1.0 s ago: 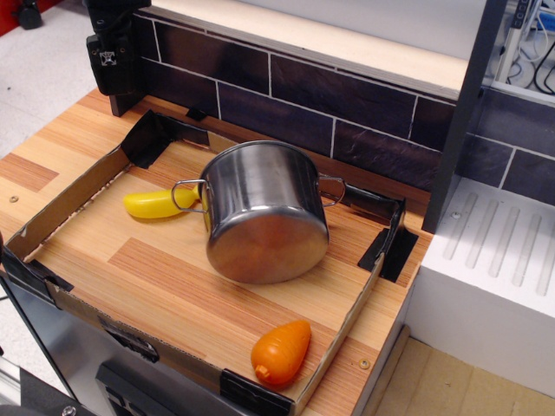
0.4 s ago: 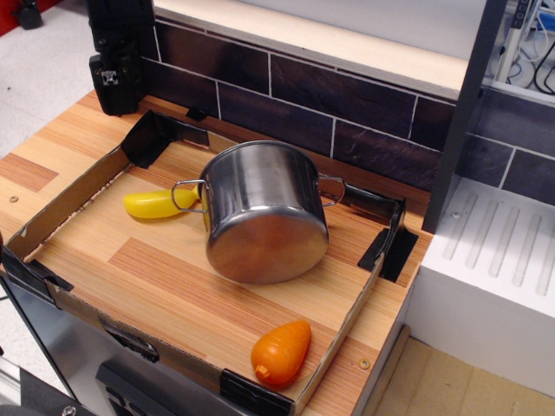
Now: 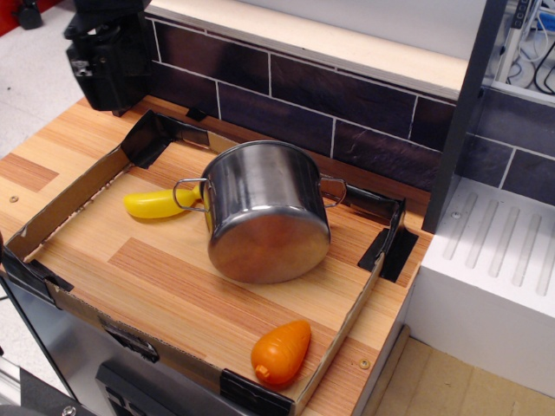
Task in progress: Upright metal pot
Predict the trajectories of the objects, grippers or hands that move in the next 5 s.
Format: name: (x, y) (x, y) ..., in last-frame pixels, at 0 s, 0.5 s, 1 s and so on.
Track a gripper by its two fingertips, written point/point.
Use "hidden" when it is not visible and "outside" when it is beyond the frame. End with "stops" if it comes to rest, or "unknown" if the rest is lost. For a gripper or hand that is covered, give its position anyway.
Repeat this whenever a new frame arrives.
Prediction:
stainless steel pot: (265, 211) (265, 211) (265, 211) (265, 211) (265, 211) (266, 209) (276, 198) (268, 197) (257, 201) (253, 196) (260, 198)
black robot gripper: (110, 108)/(147, 83) (135, 129)/(179, 99) (158, 162)/(201, 130) (180, 197)/(219, 166) (183, 214)/(223, 179) (193, 212)/(221, 187) (206, 205)/(218, 194) (200, 199)/(212, 192) (188, 200)/(201, 196) (185, 197)/(199, 193) (174, 227)/(232, 192)

